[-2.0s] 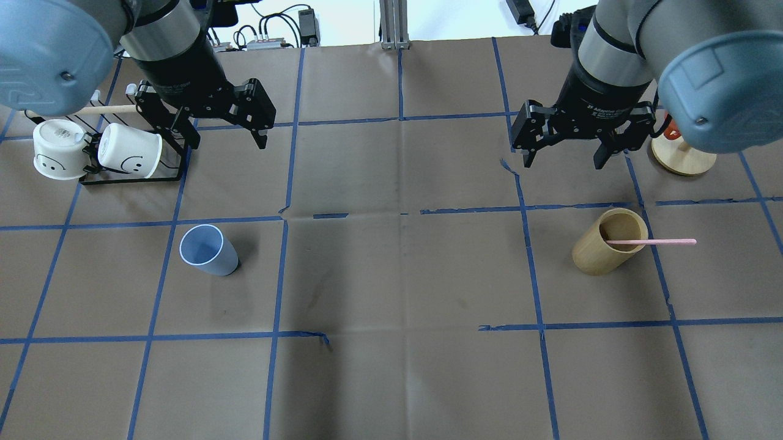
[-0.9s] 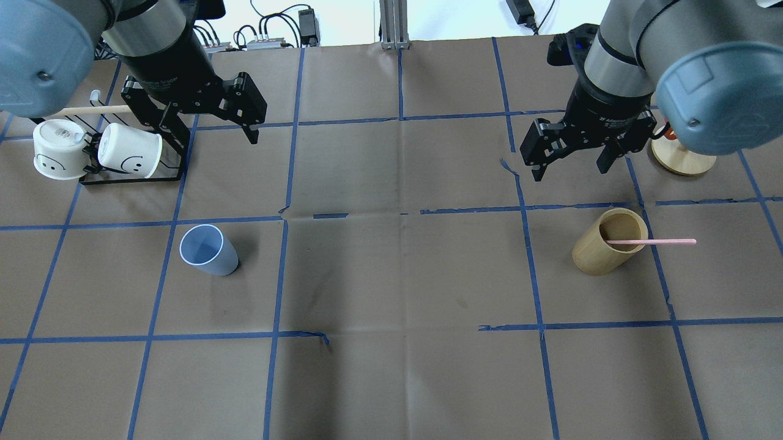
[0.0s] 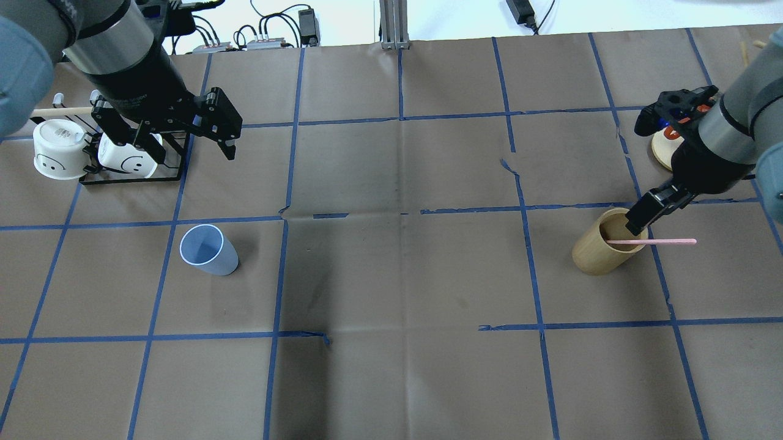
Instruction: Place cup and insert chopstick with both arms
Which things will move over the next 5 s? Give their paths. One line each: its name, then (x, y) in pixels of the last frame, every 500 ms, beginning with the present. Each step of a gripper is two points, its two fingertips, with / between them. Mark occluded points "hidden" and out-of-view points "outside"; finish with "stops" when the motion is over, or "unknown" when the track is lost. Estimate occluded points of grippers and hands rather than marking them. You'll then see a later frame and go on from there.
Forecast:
light blue cup: (209, 251) (209, 251) (209, 251) (209, 251) (209, 251) (209, 251) (209, 251) (209, 251) (213, 245) (221, 231) (311, 196)
pink chopstick: (645, 242) (645, 242) (645, 242) (645, 242) (645, 242) (645, 242) (645, 242) (645, 242) (646, 237) (650, 226) (671, 202)
robot's left gripper: (167, 159)/(231, 155) (167, 169)/(231, 165) (171, 166)/(232, 163) (183, 192)/(237, 192) (153, 216)/(202, 216) (152, 228)/(198, 227) (157, 238)/(203, 237) (166, 246)/(208, 245) (185, 249)/(198, 249) (200, 231)/(202, 231) (286, 195)/(288, 194)
robot's right gripper: (632, 229)/(676, 204) (653, 269)/(688, 240) (661, 280)/(698, 251) (660, 269)/(702, 243) (652, 258)/(694, 236) (652, 259)/(688, 241) (657, 259)/(679, 248) (660, 256)/(672, 250) (659, 251)/(664, 248) (673, 236)/(677, 234) (696, 213)/(700, 211)

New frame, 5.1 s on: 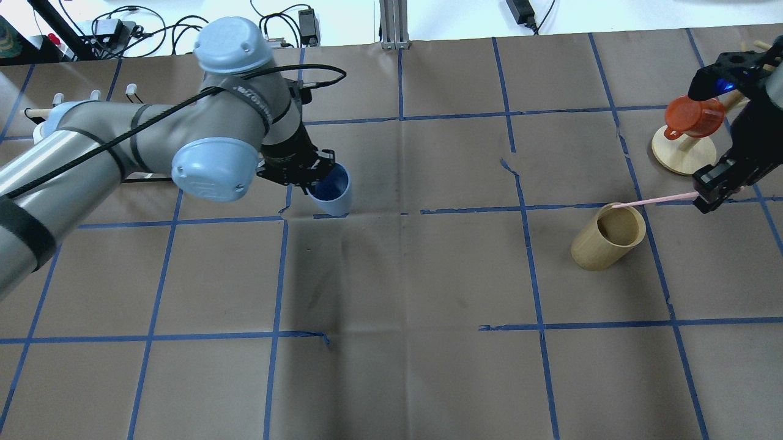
light blue cup: (329, 189) (389, 191) (395, 201) stops
pink chopstick: (675, 197) (682, 174) (673, 159) (636, 153) (592, 152) (545, 159) (499, 167) (466, 167) (444, 162) (426, 158) (421, 160)
robot's left gripper: (306, 190)/(308, 190) (368, 190)/(370, 190) (375, 199)/(377, 199) (354, 184)/(385, 182) (290, 157)/(344, 152) (222, 141)/(281, 135) (179, 147)/(241, 139) (150, 151)/(215, 141) stops
robot's right gripper: (700, 208)/(705, 206) (719, 184)/(724, 182) (714, 164)/(719, 162) (676, 149)/(681, 148) (614, 156)/(619, 155) (555, 166)/(560, 166) (502, 175)/(507, 176) (467, 172)/(472, 174) (438, 170)/(443, 172) (428, 160)/(433, 162) (424, 162)/(429, 164)

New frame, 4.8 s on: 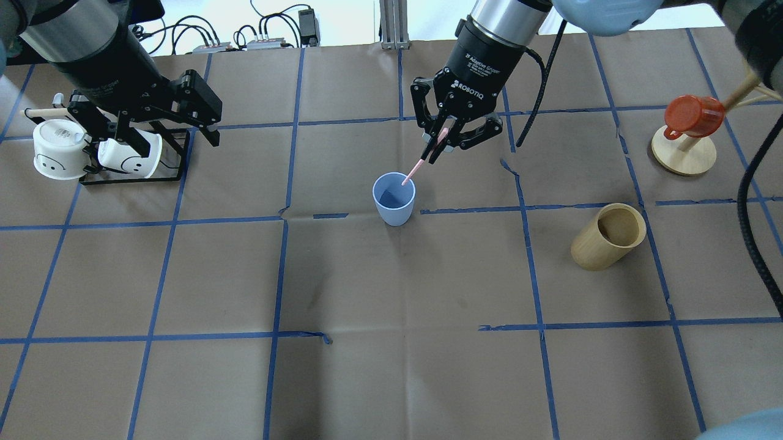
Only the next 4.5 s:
pink chopstick: (425, 156) (416, 166) (410, 176) (409, 186) (408, 195) (407, 202) stops
robot's right gripper: (426, 159)/(431, 161) (420, 169)/(425, 171) (411, 175)/(416, 177) (409, 177)/(417, 181) (396, 156)/(440, 178) (437, 151)/(486, 162) (483, 184)/(532, 182) (531, 181)/(594, 176) (538, 179)/(603, 174) (530, 183)/(594, 181)

